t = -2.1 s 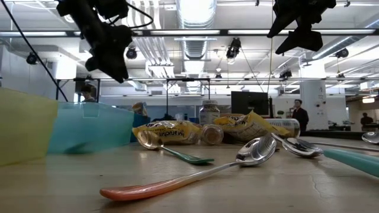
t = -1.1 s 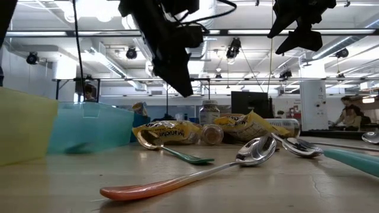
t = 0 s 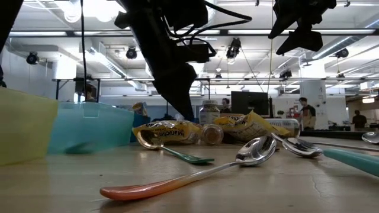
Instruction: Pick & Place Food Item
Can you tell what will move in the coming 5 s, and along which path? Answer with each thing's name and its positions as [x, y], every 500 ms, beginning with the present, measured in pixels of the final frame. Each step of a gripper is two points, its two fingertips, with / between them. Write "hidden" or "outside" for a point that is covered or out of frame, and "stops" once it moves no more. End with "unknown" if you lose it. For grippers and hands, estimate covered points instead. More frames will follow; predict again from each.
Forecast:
yellow ramen packet: [168, 133] [168, 133] [168, 133] [168, 132] [178, 119] [187, 95] [171, 74] [147, 71] [122, 78] [104, 94] [105, 112]
robot's left gripper: [188, 113]/[191, 118] [186, 125]/[188, 130] [182, 129]/[184, 134] [183, 132]/[183, 132] [192, 91]/[192, 91] [188, 56]/[188, 56] [172, 40]/[172, 40] [143, 32]/[143, 32] [119, 43]/[119, 43] [104, 72]/[104, 72] [108, 94]/[108, 94]

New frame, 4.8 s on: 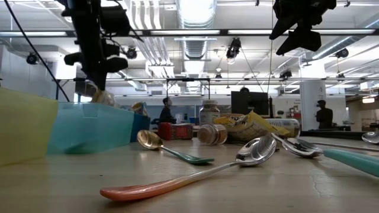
yellow ramen packet: [101, 110] [111, 116] [117, 115] [117, 115] [119, 117] [121, 119] [123, 120] stops
robot's left gripper: [102, 89]/[102, 89] [116, 95]/[116, 95] [123, 93]/[123, 93] [123, 94]/[123, 94] [124, 96]/[124, 96] [129, 102]/[129, 102] [130, 101]/[130, 101] [128, 101]/[138, 98] [151, 68]/[162, 62] [162, 61]/[174, 50] [152, 64]/[165, 53]
robot's right gripper: [271, 40]/[277, 54] [271, 40]/[277, 54] [271, 40]/[277, 54] [271, 40]/[277, 54] [271, 40]/[277, 54] [271, 40]/[277, 54] [271, 40]/[277, 54] [271, 40]/[277, 54] [271, 40]/[277, 54] [273, 47]/[271, 59] [247, 61]/[240, 68]

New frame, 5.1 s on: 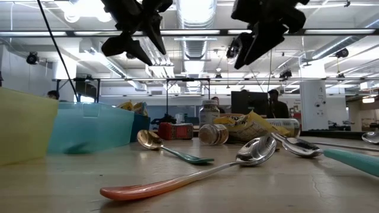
small clear spice jar: [214, 134] [214, 134] [214, 134] [216, 132] [220, 128] [219, 102] [215, 61] [211, 20] [209, 8] [212, 1] hidden
robot's left gripper: [150, 65]/[163, 54] [127, 67]/[139, 58] [112, 71]/[123, 61] [113, 73]/[124, 62] [113, 73]/[124, 62] [137, 58]/[143, 46] [175, 4]/[174, 0] outside outside outside outside
robot's right gripper: [245, 65]/[235, 69] [233, 95]/[219, 95] [225, 118]/[208, 114] [227, 144]/[208, 139] [223, 139]/[210, 135] [221, 90]/[214, 93] [213, 18]/[212, 36] [208, 14]/[208, 32] outside/[203, 19] outside/[207, 7] outside

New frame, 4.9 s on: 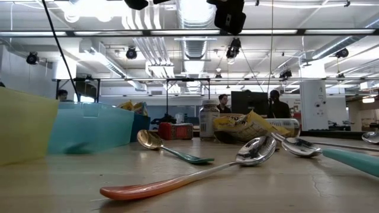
robot's right gripper: outside/[207, 0] outside outside outside outside outside outside outside outside outside outside/[206, 11]

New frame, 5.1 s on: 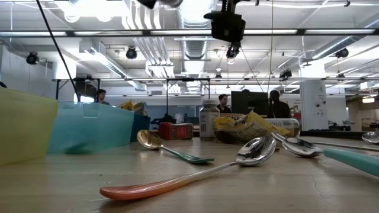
small clear spice jar: [170, 0] [75, 25] [6, 25] hidden hidden hidden hidden hidden hidden hidden hidden
robot's left gripper: outside [79, 31]/[57, 18] [13, 33]/outside outside outside outside outside outside outside outside outside
robot's right gripper: outside/[206, 16] outside/[203, 22] outside/[203, 24] outside/[208, 29] outside/[213, 33] outside/[214, 34] outside/[218, 39] outside/[217, 42] outside/[217, 42] [218, 0]/[217, 42] [237, 61]/[248, 77]

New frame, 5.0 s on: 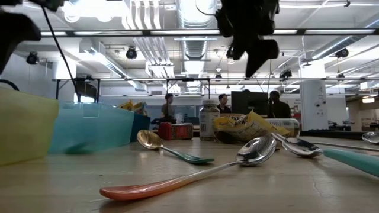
silver metal fork: [327, 144] [327, 144] [327, 144] [327, 144] [327, 144] [327, 144] [308, 128] [250, 62] [196, 4] hidden hidden
robot's left gripper: outside [77, 44]/[75, 20] [117, 43]/[103, 21] [125, 48]/[113, 26] [125, 47]/[112, 26] [125, 47]/[111, 25] [124, 48]/[113, 25] [141, 39]/[150, 5] [165, 21]/outside outside outside
robot's right gripper: [237, 61]/[248, 77] [238, 76]/[257, 89] [231, 91]/[254, 99] [271, 115]/[295, 116] [301, 140]/[313, 138] [310, 152]/[316, 151] [297, 137]/[298, 137] [224, 55]/[224, 55] outside outside outside

